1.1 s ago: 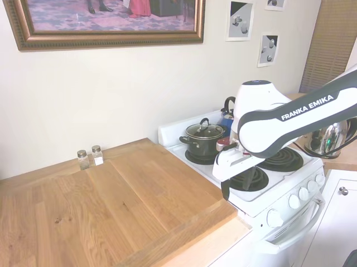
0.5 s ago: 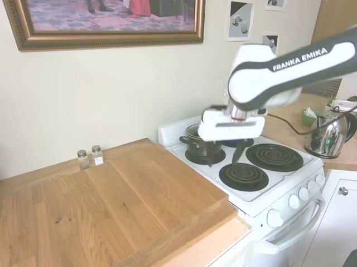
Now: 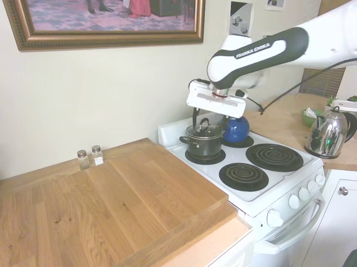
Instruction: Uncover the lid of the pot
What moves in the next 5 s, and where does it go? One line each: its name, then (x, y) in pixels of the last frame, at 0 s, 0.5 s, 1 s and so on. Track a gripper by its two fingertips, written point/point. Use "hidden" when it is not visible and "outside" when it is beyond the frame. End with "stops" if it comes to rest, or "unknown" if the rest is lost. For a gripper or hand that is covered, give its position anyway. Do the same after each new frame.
glass pot lid: (205, 130) (205, 130) (205, 130) (205, 130) (204, 130) (204, 129) (202, 121) (187, 118) (165, 132) (163, 161) (161, 189)
robot gripper: (194, 129)/(221, 132) (192, 118)/(211, 125) (194, 117)/(210, 123) (197, 119)/(208, 123) (200, 122)/(206, 123) (202, 123)/(205, 123) (201, 115)/(204, 115) (185, 111)/(189, 111) (162, 122)/(167, 123) (160, 152)/(165, 152) (158, 181)/(163, 181)

